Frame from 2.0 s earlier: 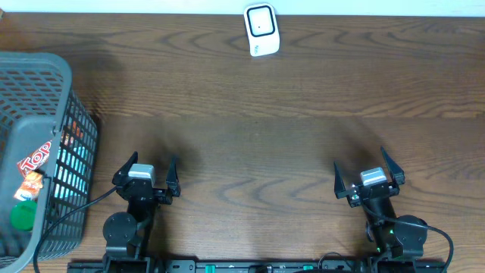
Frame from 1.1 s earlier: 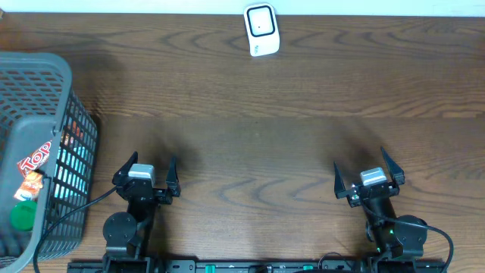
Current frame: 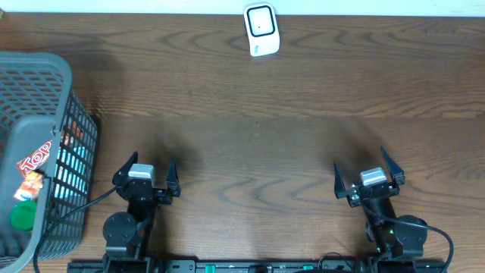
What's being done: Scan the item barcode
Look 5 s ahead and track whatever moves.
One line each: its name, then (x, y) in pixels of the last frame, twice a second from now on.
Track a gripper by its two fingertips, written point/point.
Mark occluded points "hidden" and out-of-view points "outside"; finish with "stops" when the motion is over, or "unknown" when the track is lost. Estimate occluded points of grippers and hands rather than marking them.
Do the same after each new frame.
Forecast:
robot's left gripper: (139, 154)/(173, 157) (141, 154)/(175, 157) (143, 154)/(177, 158) (151, 149)/(185, 159) (151, 149)/(184, 154) (153, 128)/(186, 131) (138, 123)/(175, 121) (87, 111)/(128, 97) outside/(9, 132) (13, 230)/(12, 189) (19, 230)/(16, 193)

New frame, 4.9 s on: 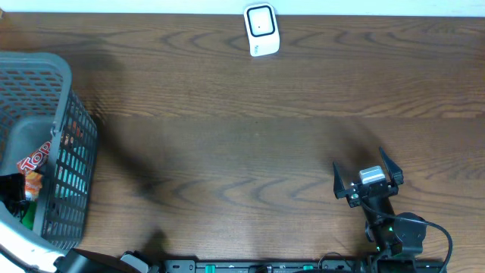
green-lidded jar: (25, 215) hidden hidden hidden hidden (15, 173) (42, 89) (157, 94) (220, 126) (235, 136) (242, 140)
robot's left gripper: (21, 231)/(18, 194) (30, 232)/(29, 198) (30, 235)/(31, 201) (35, 236)/(37, 204) (40, 235)/(43, 210) (15, 184)/(12, 155) (10, 88)/(3, 62) (159, 105)/(173, 81) (209, 131)/(228, 115) (230, 159)/(242, 140) (239, 161)/(251, 134)

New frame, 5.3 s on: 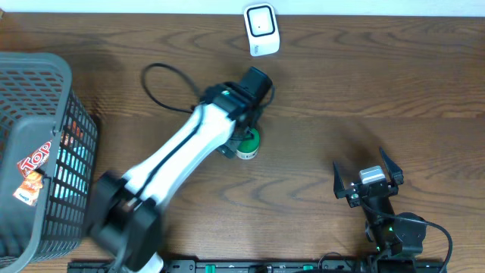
small orange and white pack: (29, 189) (29, 189) (29, 189) (29, 189) (29, 189) hidden hidden (28, 187) (27, 180) (50, 147) (155, 103)
robot's left gripper: (226, 145)/(244, 115) (58, 137)/(78, 94) (8, 202)/(11, 154) outside/(18, 162) (8, 204)/(31, 171) (22, 210)/(44, 177) (19, 214)/(38, 179) (20, 210)/(37, 177) (32, 206)/(44, 183) outside/(2, 125) (142, 109)/(160, 90)

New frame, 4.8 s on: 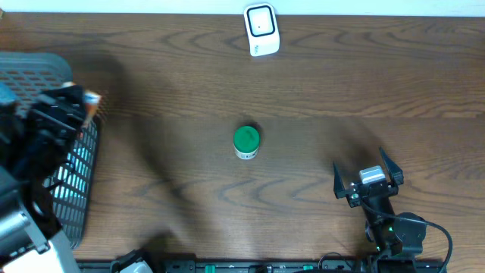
small orange and white pack: (86, 105) (260, 102) (290, 147) (291, 151) stops
light teal wipes packet: (70, 172) (70, 172) (70, 172) (70, 172) hidden hidden (70, 172) (70, 172) (70, 172) (60, 161) (21, 110)
robot's left gripper: (69, 115)/(79, 90) (237, 105)/(262, 96) (277, 149)/(299, 146) (283, 128)/(318, 130) (75, 96)/(124, 73) outside/(4, 149) (28, 189)/(48, 149) (43, 191)/(65, 158) (57, 196)/(78, 166) (69, 181)/(69, 180) (2, 127)/(3, 125)

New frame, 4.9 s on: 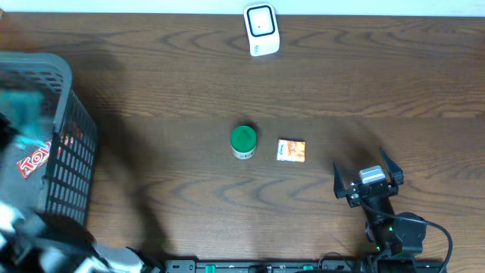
light teal wipes packet: (21, 118) (18, 82) (210, 128) (230, 158) (249, 187) stops
robot's left gripper: (18, 136)/(19, 135) (18, 104)/(18, 102) (191, 86)/(192, 86) (251, 104)/(252, 105) (218, 131)/(238, 137) (129, 104)/(173, 99) outside/(15, 119) (18, 168)/(20, 130) (25, 162)/(21, 130) (36, 165)/(31, 136) (45, 165)/(45, 163)

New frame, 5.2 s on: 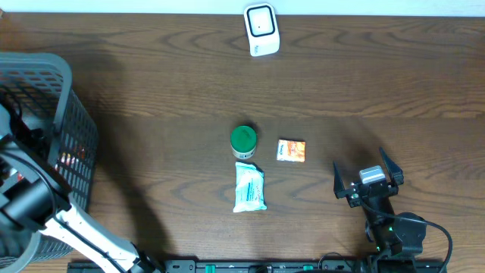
red TOP candy bar: (49, 165) (44, 143) (134, 120) (195, 120) (203, 146) (208, 158) (208, 158) (207, 159) (205, 161) stops
robot's left gripper: (44, 172)/(44, 170) outside (121, 106)/(122, 104) (199, 113)/(201, 113) (199, 139)/(201, 139) (193, 140)/(216, 138) (205, 127)/(206, 127) (211, 148)/(212, 148) (210, 154)/(211, 153) (201, 132)/(202, 132) (206, 160)/(207, 159)

